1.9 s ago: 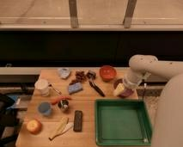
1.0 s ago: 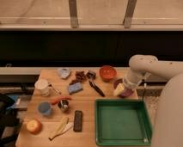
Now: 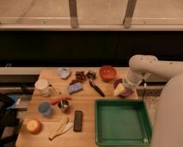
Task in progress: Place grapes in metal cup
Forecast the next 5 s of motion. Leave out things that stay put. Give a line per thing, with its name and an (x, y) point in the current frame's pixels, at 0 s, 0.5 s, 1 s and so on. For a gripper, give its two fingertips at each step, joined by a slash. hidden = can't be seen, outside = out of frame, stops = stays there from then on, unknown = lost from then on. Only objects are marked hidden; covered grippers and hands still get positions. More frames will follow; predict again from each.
robot's right gripper: (116, 94)/(132, 89) (116, 94)/(132, 89) (108, 86)/(123, 79) (94, 77)/(107, 68) (89, 74)/(102, 65) (86, 74)/(98, 64) (77, 73)/(88, 62) (76, 73)/(87, 63) (76, 77)/(87, 69) (76, 78)/(87, 71) (78, 77)/(89, 70)

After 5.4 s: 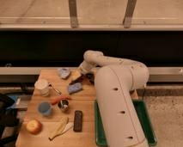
dark red grapes: (79, 78) (79, 79) (78, 80) (78, 79) (79, 78) (80, 74) (78, 73) (72, 75) (69, 78) (68, 82) (65, 87)
black-handled dish brush: (96, 83) (97, 82) (98, 81) stops
robot's right gripper: (74, 79)/(85, 72) (75, 78)/(80, 74) (77, 76)/(78, 76) (76, 74)/(77, 74) (77, 73)/(78, 72) (76, 67)/(76, 67) (72, 66)/(72, 65) (65, 69)/(65, 69) (61, 74)/(61, 73) (61, 74)/(61, 73) (56, 82)/(56, 82)

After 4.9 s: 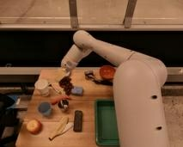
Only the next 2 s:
dark red grapes: (66, 85) (62, 92) (59, 98) (61, 99) (62, 99)
robot's right gripper: (58, 80)/(58, 79) (49, 90)/(49, 90) (47, 94)/(47, 94) (52, 97)/(53, 96) (52, 98)/(54, 93)

